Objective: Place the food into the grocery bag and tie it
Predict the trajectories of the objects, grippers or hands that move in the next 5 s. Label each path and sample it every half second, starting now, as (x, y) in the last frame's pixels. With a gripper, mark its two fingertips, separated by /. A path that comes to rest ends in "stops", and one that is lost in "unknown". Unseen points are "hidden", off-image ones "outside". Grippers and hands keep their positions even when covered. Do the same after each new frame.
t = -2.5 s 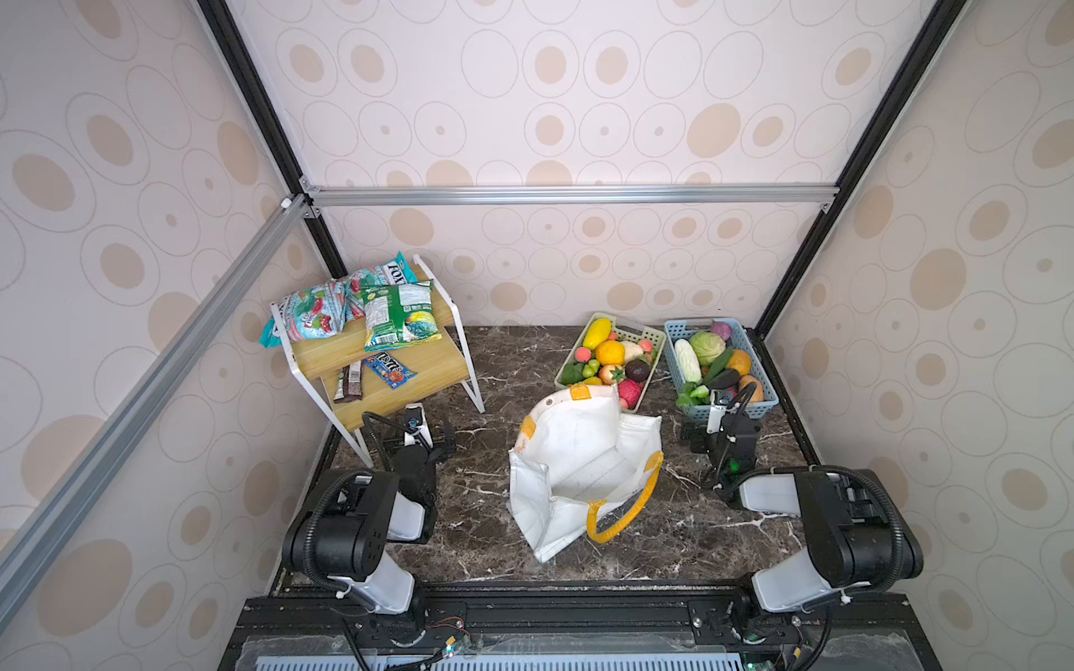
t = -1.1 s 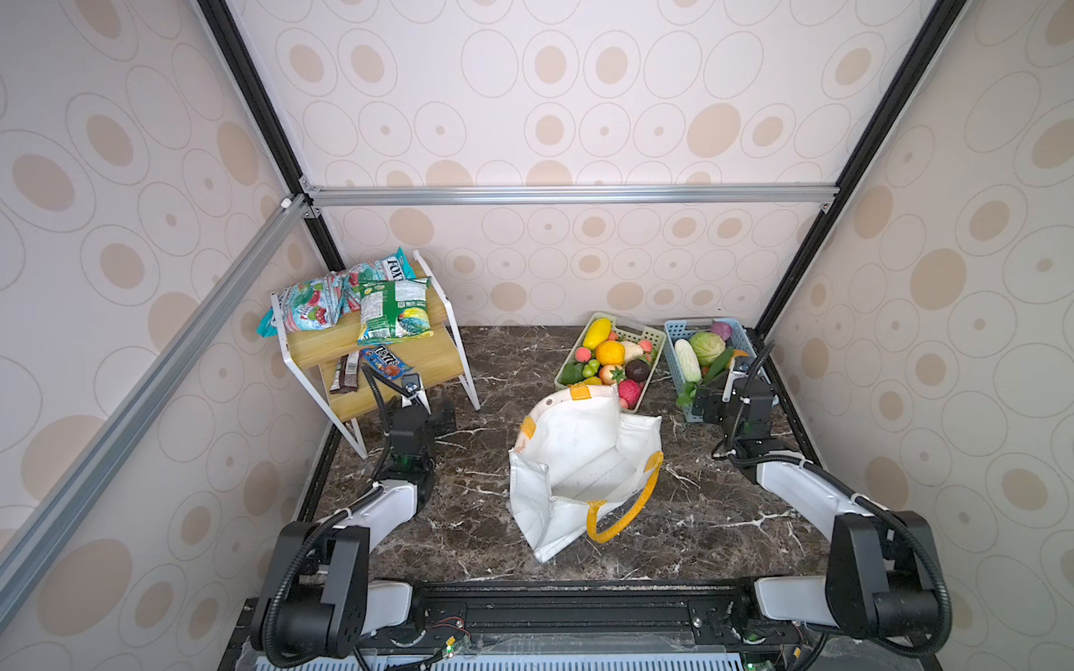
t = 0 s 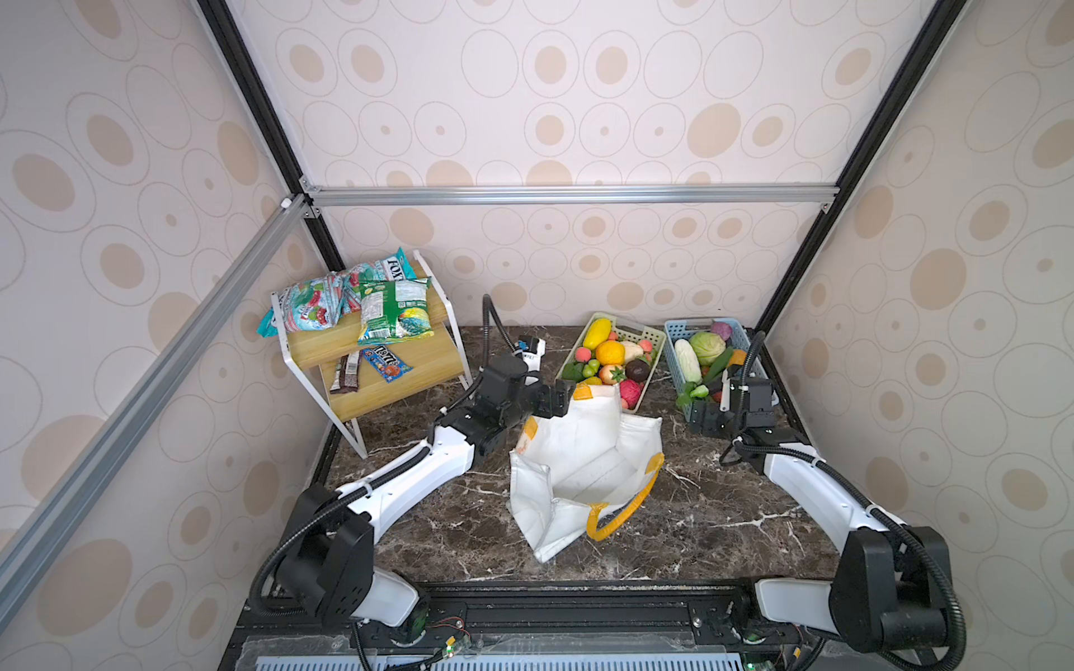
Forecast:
white grocery bag with yellow handles: (581, 466) (581, 466) (582, 460) (561, 458) (553, 457) (563, 458) stops
robot's left gripper: (542, 380)/(575, 384) (564, 393)/(590, 403) (590, 399)/(591, 400) (551, 389)/(552, 389) (526, 404)/(527, 403) (541, 409)/(543, 408) (523, 414)/(543, 404) (509, 402)/(536, 399) (506, 395)/(534, 394) stops
robot's right gripper: (695, 410)/(737, 416) (693, 412)/(734, 418) (689, 418)/(729, 425) (688, 415)/(727, 421) (680, 415)/(718, 421) (674, 415)/(712, 420) (680, 402)/(717, 408) (702, 384)/(738, 394) (713, 376)/(745, 391) (711, 374)/(738, 389) (711, 376)/(729, 388)

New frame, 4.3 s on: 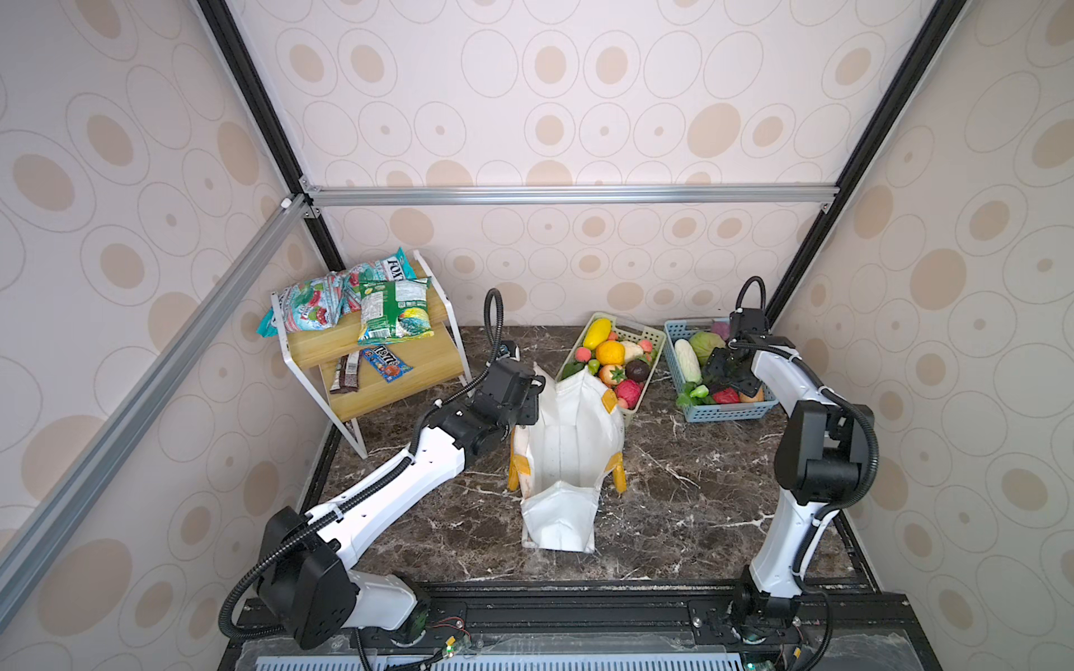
dark eggplant with green stem: (720, 381) (718, 381) (717, 380) (715, 369) (707, 355) (670, 363) (624, 386) (585, 411) (568, 430) (566, 444) (566, 456)
robot's left gripper: (508, 394)/(535, 392) (505, 393)/(533, 392) (503, 393)/(531, 391) (505, 392)/(533, 391) (509, 394)/(537, 393) (516, 386)/(545, 385) (521, 376)/(551, 375) (516, 374)/(547, 372) (511, 373)/(542, 371) (510, 378)/(541, 376) (513, 389)/(543, 389)
robot's right gripper: (712, 372)/(741, 387) (709, 376)/(732, 390) (713, 375)/(727, 386) (714, 360)/(726, 370) (699, 343)/(711, 351) (661, 348)/(673, 353) (609, 376)/(622, 377) (566, 405)/(579, 403) (553, 426)/(565, 423) (554, 444)/(567, 440) (556, 454)/(569, 450)

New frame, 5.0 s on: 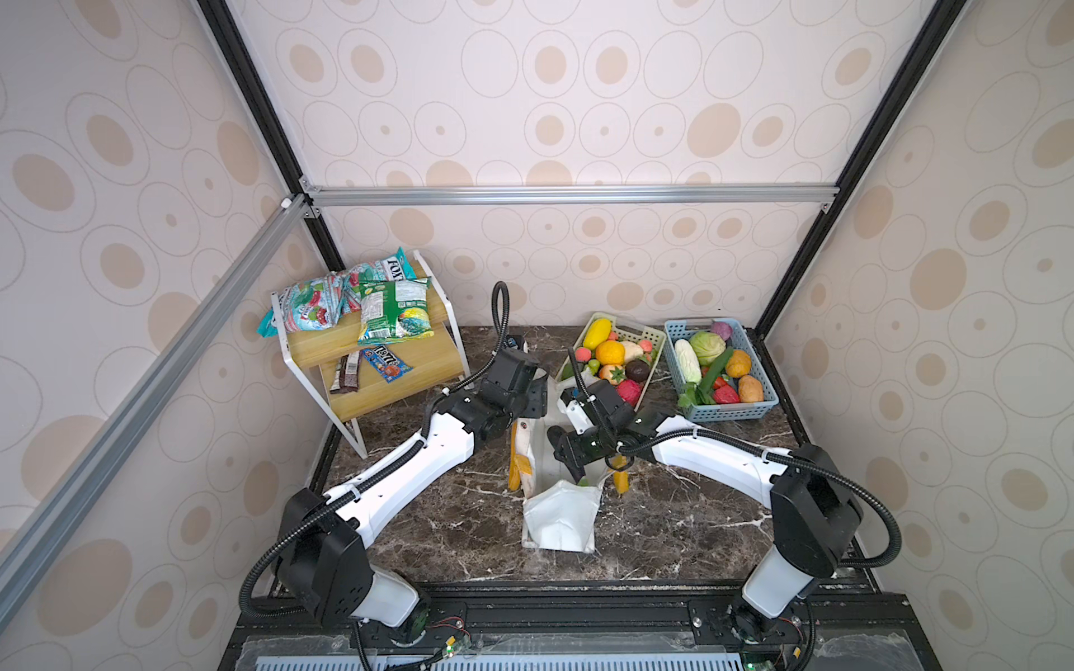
robot's right gripper: (556, 454)/(569, 450) (559, 467)/(572, 463) (554, 472)/(576, 467) (553, 451)/(581, 444) (584, 405)/(609, 403) (657, 371)/(686, 379) (690, 360)/(716, 367) (688, 358)/(708, 363) (681, 364)/(701, 368) stops

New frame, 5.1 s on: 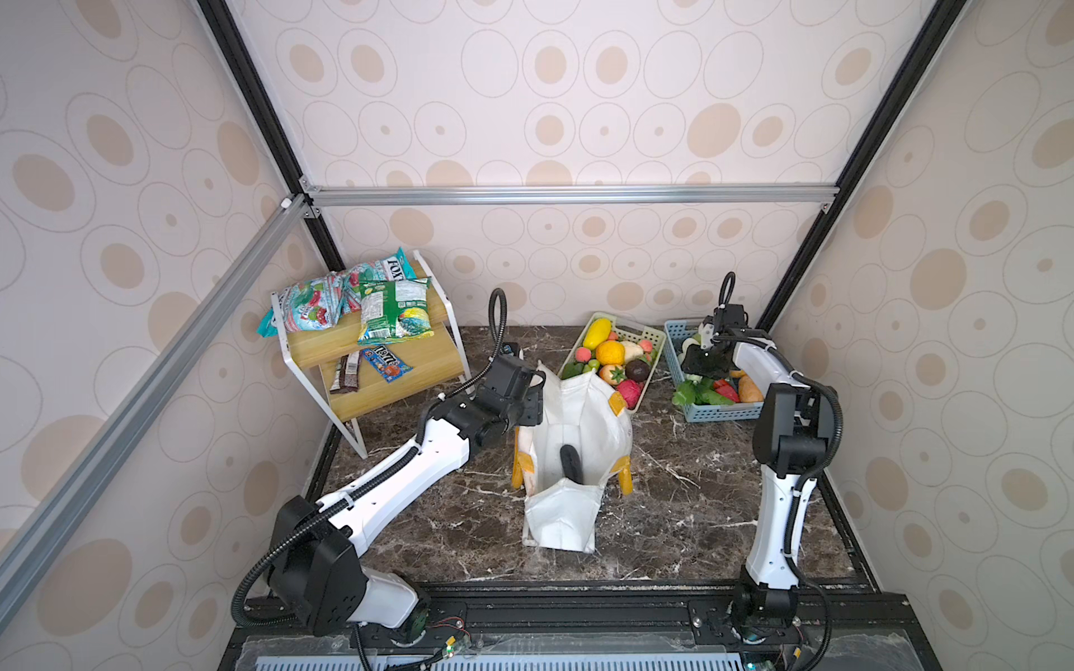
white radish with green leaves: (693, 372) (699, 370) (701, 374) (690, 384) (665, 396) (638, 415) (614, 436) (594, 453) (582, 458) (575, 458) (569, 459)
robot's left gripper: (508, 398)/(539, 397) (509, 399)/(540, 397) (510, 396)/(540, 394) (511, 397)/(542, 396) (512, 397)/(542, 396) (512, 398)/(542, 397) (511, 401)/(542, 400) (514, 402)/(544, 402) (523, 405)/(547, 404) (535, 408)/(543, 408) (542, 407)/(543, 407)
robot's right gripper: (682, 367)/(697, 371) (690, 355)/(705, 359) (691, 361)/(706, 365) (673, 368)/(688, 371) (647, 375)/(663, 376) (614, 398)/(630, 396) (580, 422)/(596, 418) (566, 444)/(582, 439) (562, 457)/(579, 453) (561, 451)/(577, 449) (552, 444)/(568, 444)

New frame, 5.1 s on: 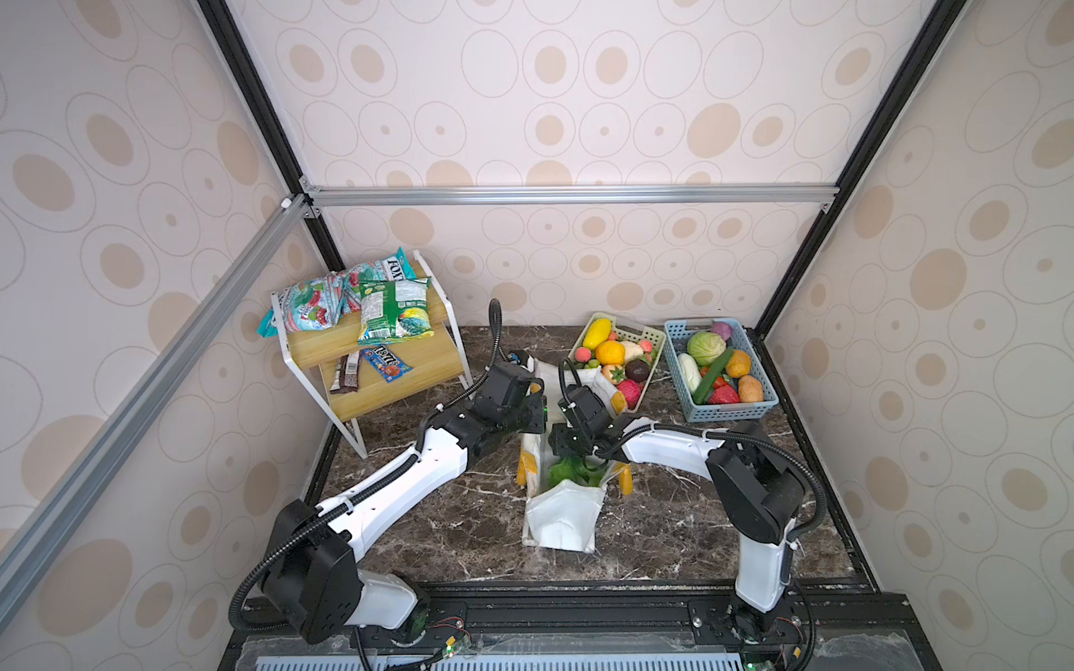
robot's right gripper: (549, 441)/(566, 441) (544, 445)/(570, 446) (550, 438)/(582, 437) (570, 422)/(603, 417) (632, 388)/(667, 391) (677, 384)/(712, 393) (702, 372)/(735, 384) (703, 373)/(729, 384) (705, 368)/(727, 379) stops

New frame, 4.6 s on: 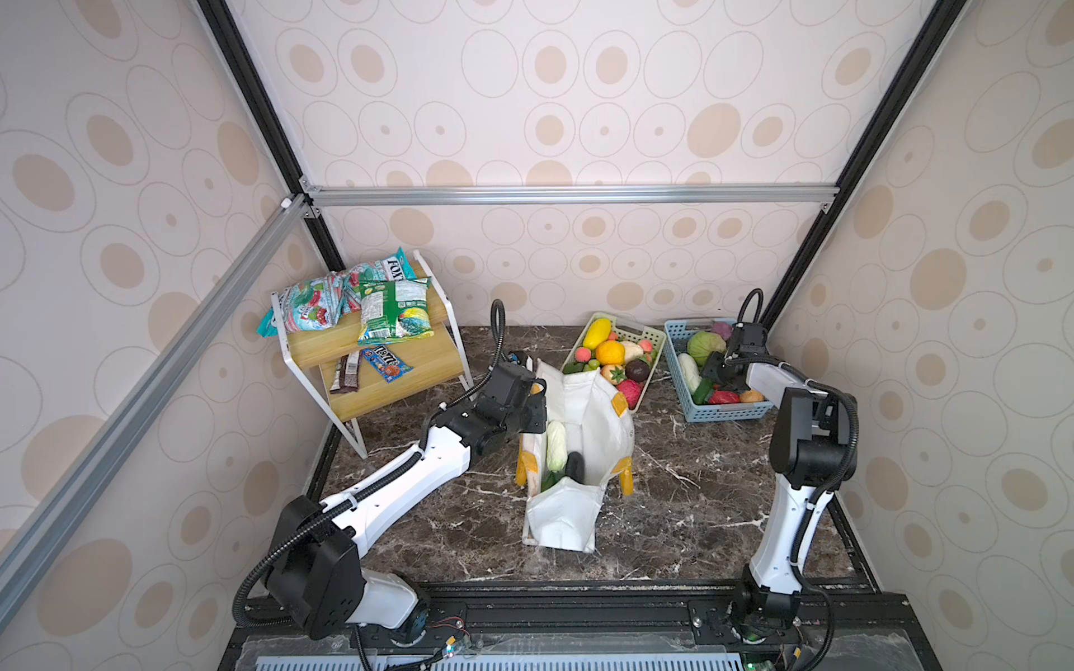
long green cucumber: (712, 374) (714, 375) (717, 375) (721, 369) (726, 362) (723, 354) (699, 352) (658, 367) (602, 391) (571, 421) (564, 429)
robot's right gripper: (706, 369)/(726, 379) (710, 369)/(721, 374) (710, 369)/(719, 374) (715, 356)/(723, 361) (723, 345)/(732, 350) (724, 335)/(733, 340) (698, 333)/(707, 338) (657, 339)/(665, 343) (594, 370)/(603, 373) (559, 402)/(568, 404) (551, 417)/(560, 418)

